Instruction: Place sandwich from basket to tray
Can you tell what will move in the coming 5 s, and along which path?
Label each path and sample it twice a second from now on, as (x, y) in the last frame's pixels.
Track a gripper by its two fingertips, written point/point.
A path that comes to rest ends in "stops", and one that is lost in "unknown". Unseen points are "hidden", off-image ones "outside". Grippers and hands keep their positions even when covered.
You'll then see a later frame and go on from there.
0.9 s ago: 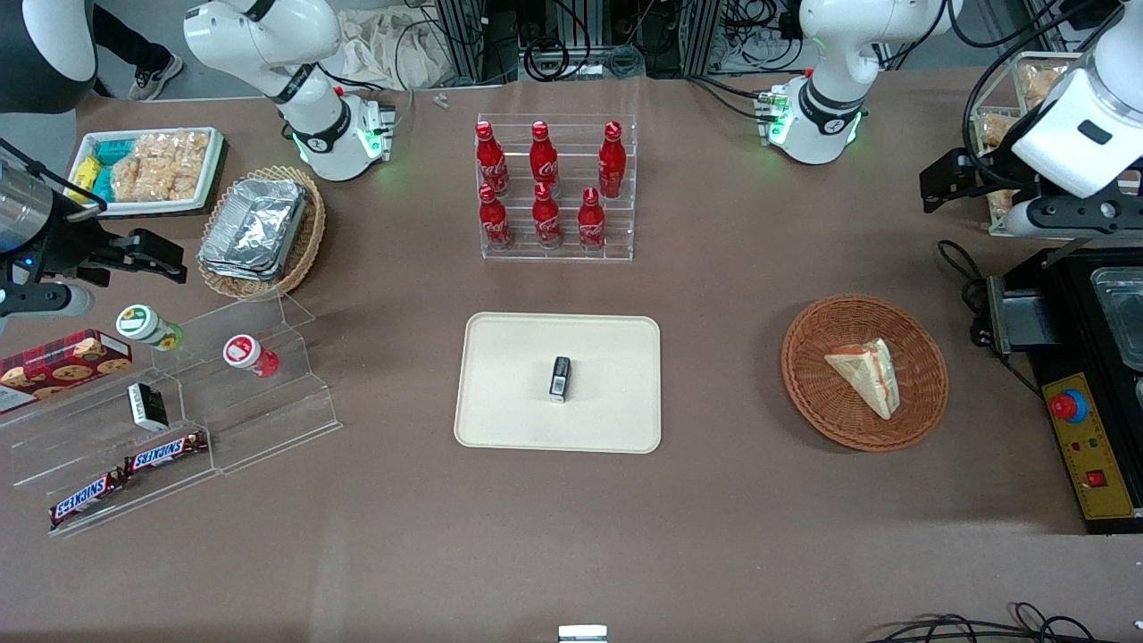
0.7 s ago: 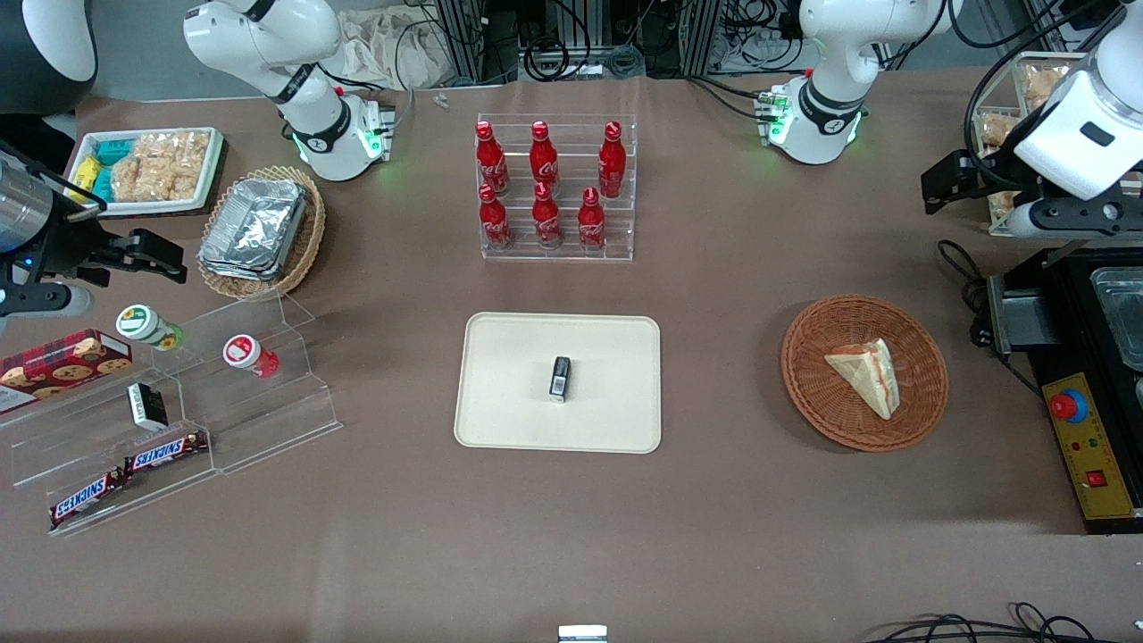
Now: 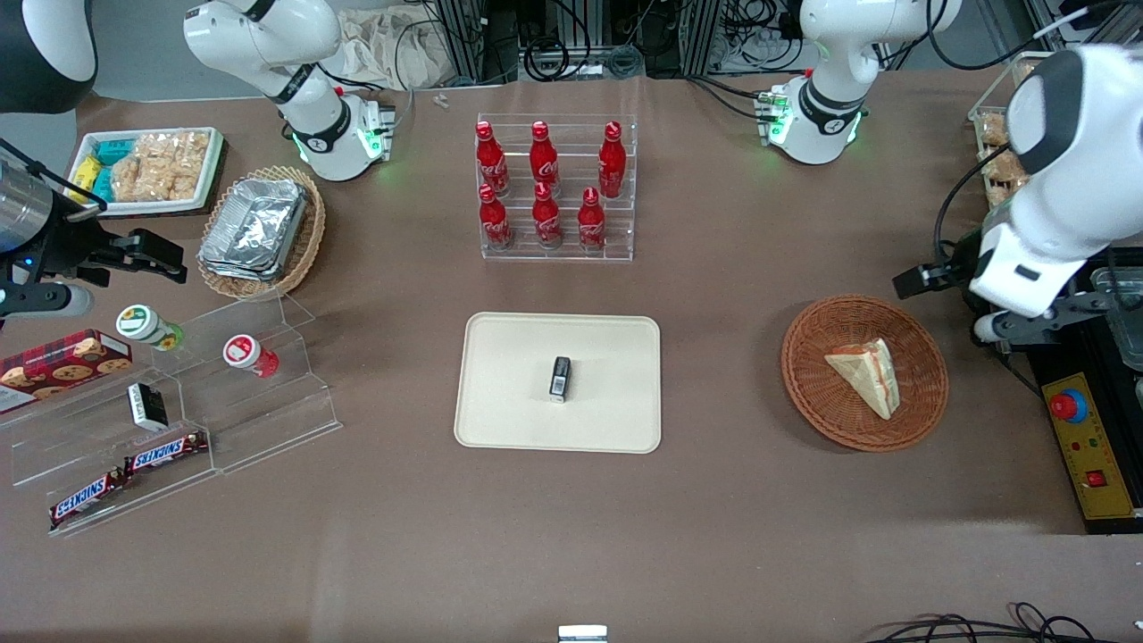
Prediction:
triangular wrapped sandwich: (868, 375) (868, 375) (868, 375) (868, 375) (886, 372) (905, 333) (853, 323) (742, 343) (654, 361) (640, 371) (635, 379)
gripper: (902, 304)/(962, 288) (863, 341)/(905, 315) (862, 364)/(898, 336) (853, 376)/(881, 353) (875, 375)/(888, 364) (899, 324)/(910, 319) (849, 306)/(862, 303) (727, 326)/(740, 326) (649, 339)/(660, 339) (623, 358)/(633, 359) (635, 370)/(645, 370)

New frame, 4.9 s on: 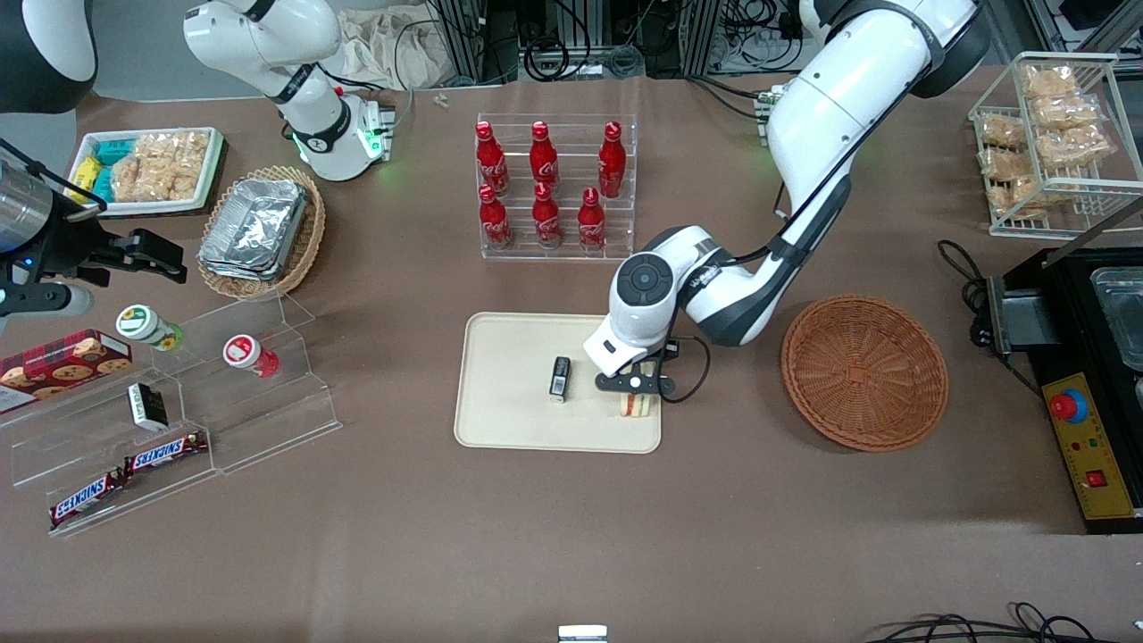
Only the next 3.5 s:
gripper: (631, 367)/(641, 368) (634, 370)/(648, 371) (618, 368)/(664, 370) (617, 379)/(666, 379) (694, 383)/(752, 377) (785, 324)/(850, 320) (869, 264)/(941, 262) (897, 242)/(971, 237)

